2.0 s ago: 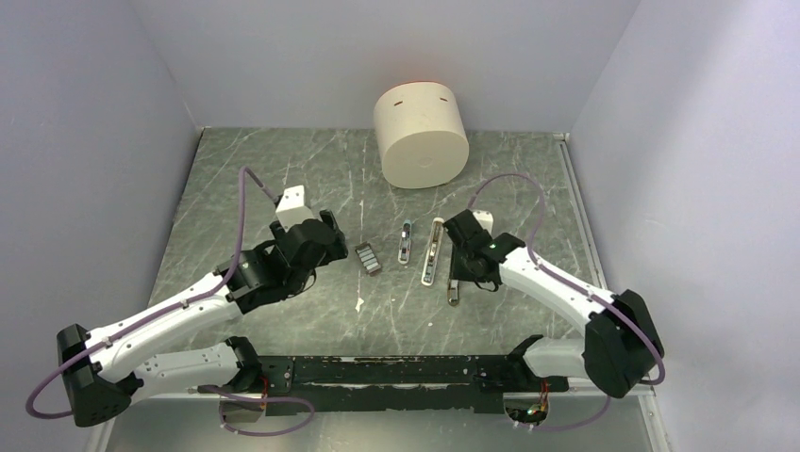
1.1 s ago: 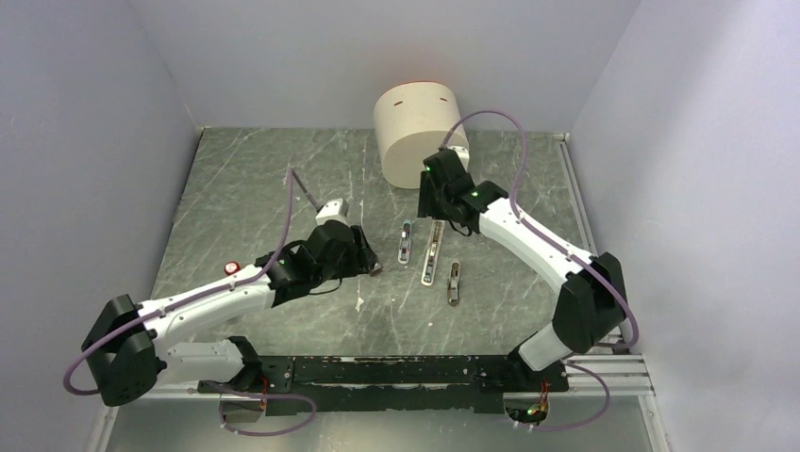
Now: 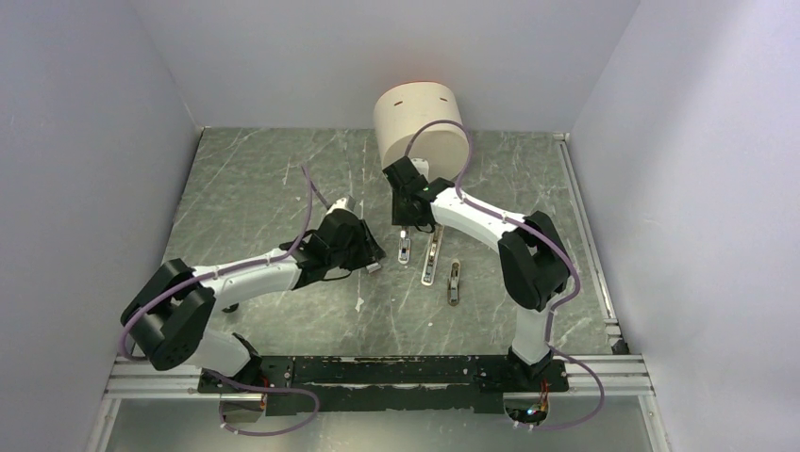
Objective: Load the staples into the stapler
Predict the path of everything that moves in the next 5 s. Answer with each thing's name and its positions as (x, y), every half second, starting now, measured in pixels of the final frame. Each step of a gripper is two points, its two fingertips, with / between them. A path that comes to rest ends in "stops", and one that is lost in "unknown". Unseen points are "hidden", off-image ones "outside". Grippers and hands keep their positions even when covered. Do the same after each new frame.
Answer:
robot's left gripper: (373, 257)/(384, 254) (379, 254)/(390, 250) (394, 254)/(398, 253) (400, 256)/(401, 256) (400, 254)/(400, 254) (401, 255)/(401, 255) (400, 255)/(400, 255) (393, 247)/(394, 247) (389, 246)/(390, 246) (387, 239)/(388, 239) (381, 237)/(391, 235)
robot's right gripper: (399, 221)/(410, 221) (402, 225)/(410, 225) (403, 225)/(410, 225) (402, 226)/(409, 226) (404, 236)/(411, 236) (403, 246)/(410, 246) (404, 256)/(410, 255) (403, 258)/(410, 257) (401, 254)/(412, 253) (405, 227)/(427, 228) (429, 214)/(455, 218)

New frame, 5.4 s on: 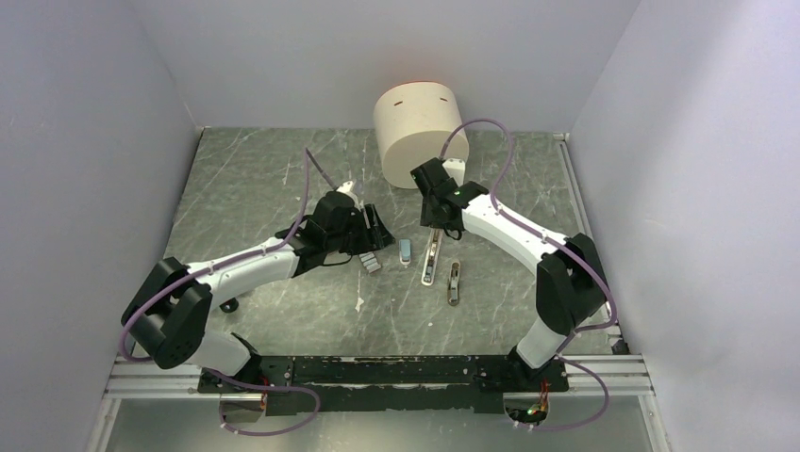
long white stapler: (432, 251) (432, 251) (428, 254) (426, 256) (425, 258) (425, 261) (425, 264) (425, 267) (424, 268) hidden hidden
robot's left gripper: (376, 245)/(394, 241) (381, 252)/(399, 248) (409, 284)/(417, 283) (414, 284)/(419, 284) (418, 284)/(420, 284) (419, 284)/(420, 284) (420, 284)/(421, 284) (420, 284)/(421, 284) (411, 287)/(413, 286) (403, 281)/(405, 281) (399, 281)/(402, 281)
robot's right gripper: (432, 220)/(448, 222) (434, 223)/(443, 224) (430, 226)/(440, 227) (429, 227)/(438, 228) (426, 229)/(436, 230) (426, 242)/(436, 242) (426, 256)/(436, 255) (424, 277)/(433, 276) (424, 283)/(433, 282) (423, 284)/(432, 282) (421, 272)/(432, 271)

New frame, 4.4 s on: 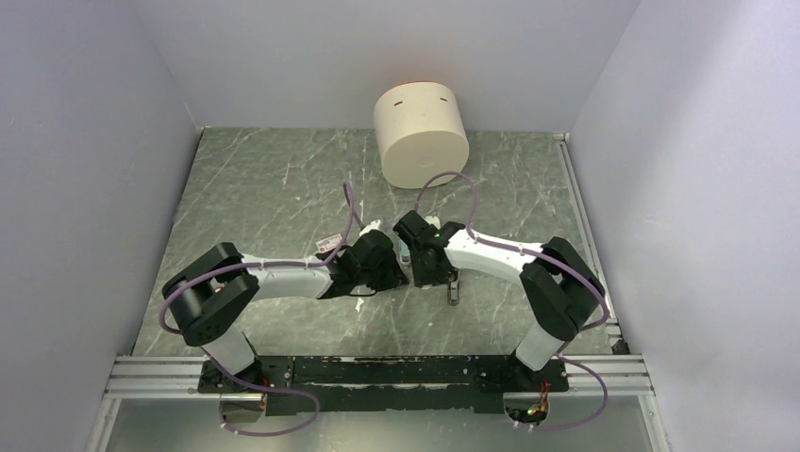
robot's left gripper: (404, 281)/(407, 281) (400, 282)/(402, 281) (398, 280)/(401, 279) (394, 273)/(411, 270) (391, 271)/(415, 269) (400, 274)/(419, 272) (431, 295)/(438, 295) (444, 301)/(447, 301) stops
robot's right gripper: (423, 284)/(432, 283) (422, 277)/(431, 275) (418, 266)/(433, 265) (443, 239)/(465, 242) (450, 258)/(469, 258) (450, 262)/(458, 262) (452, 262)/(459, 263) (452, 262)/(459, 263) (452, 264)/(459, 265) (453, 272)/(460, 272) (453, 284)/(460, 284)

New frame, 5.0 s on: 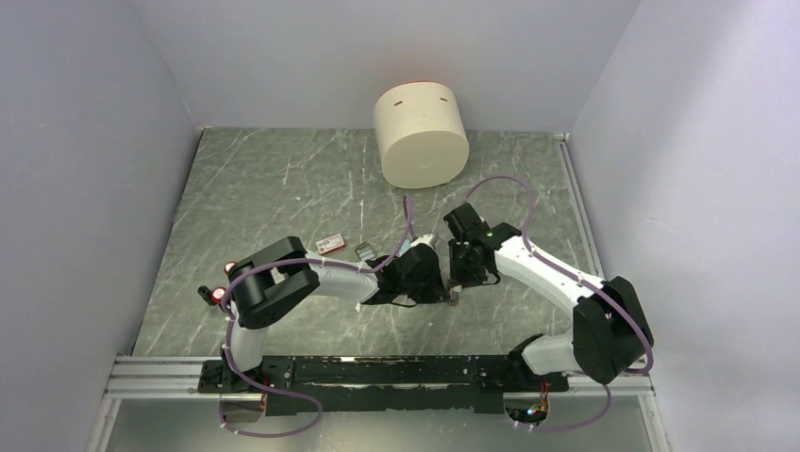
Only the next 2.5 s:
robot's left gripper: (448, 301)/(448, 301) (448, 300)/(448, 300) (446, 299)/(447, 299) (445, 300)/(448, 300) (401, 274)/(417, 275) (301, 219)/(340, 219)
robot's right gripper: (453, 285)/(460, 285) (452, 294)/(459, 295) (452, 295)/(459, 295) (452, 285)/(469, 287) (459, 248)/(495, 257) (503, 221)/(542, 237)

